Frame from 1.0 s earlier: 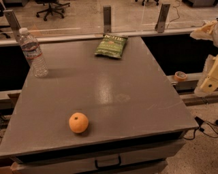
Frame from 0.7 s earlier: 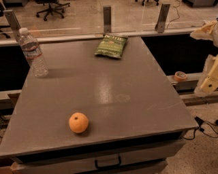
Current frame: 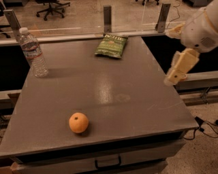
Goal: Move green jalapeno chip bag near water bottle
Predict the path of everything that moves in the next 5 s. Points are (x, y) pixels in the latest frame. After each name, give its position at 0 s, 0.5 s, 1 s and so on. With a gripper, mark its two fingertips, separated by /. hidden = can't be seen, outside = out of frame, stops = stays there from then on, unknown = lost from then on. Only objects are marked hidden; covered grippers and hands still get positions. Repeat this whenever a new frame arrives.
green jalapeno chip bag: (111, 46) (111, 46) (111, 46) (111, 46) (111, 46) (111, 46) (111, 46) (110, 46) (109, 45) (109, 41) (109, 37)
robot gripper with yellow fingers: (167, 83)/(166, 34) (154, 75)/(160, 28) (141, 66)/(154, 23) (125, 60)/(138, 28) (110, 55)/(122, 32) (99, 51)/(111, 36) (97, 52)/(110, 38) (102, 52)/(110, 41) (105, 50)/(109, 43) (107, 42)/(110, 39) (108, 38)/(111, 35)

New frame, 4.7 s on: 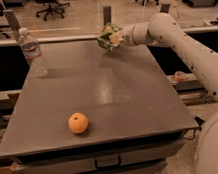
green jalapeno chip bag: (110, 37) (109, 37) (101, 41) (91, 47) (81, 55) (73, 61) (66, 65) (63, 67) stops
robot gripper with yellow fingers: (109, 38)/(112, 35) (107, 38)/(110, 35) (100, 42)/(103, 38) (90, 47)/(94, 44) (81, 55)/(84, 51) (73, 62)/(76, 58) (67, 66)/(70, 62) (61, 71)/(68, 63) (61, 73)/(74, 55) (70, 64)/(89, 38) (92, 43)/(116, 9)

